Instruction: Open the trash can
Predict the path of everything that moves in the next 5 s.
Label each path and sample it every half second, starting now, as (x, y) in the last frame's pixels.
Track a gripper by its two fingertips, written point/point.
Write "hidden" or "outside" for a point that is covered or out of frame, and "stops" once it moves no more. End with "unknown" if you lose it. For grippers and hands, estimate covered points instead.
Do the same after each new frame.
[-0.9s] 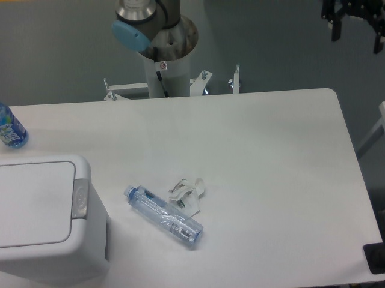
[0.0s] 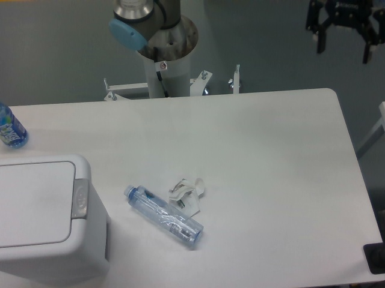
gripper: (366, 59)/(322, 51) (327, 92)/(279, 89) (235, 147)/(188, 143) (177, 178)/(129, 173) (139, 198)/(90, 190) (131, 203)/(82, 194) (129, 205)/(81, 196) (129, 206)/(81, 197) (129, 206)/(82, 198) (129, 207)/(82, 199) (157, 202)/(101, 195)

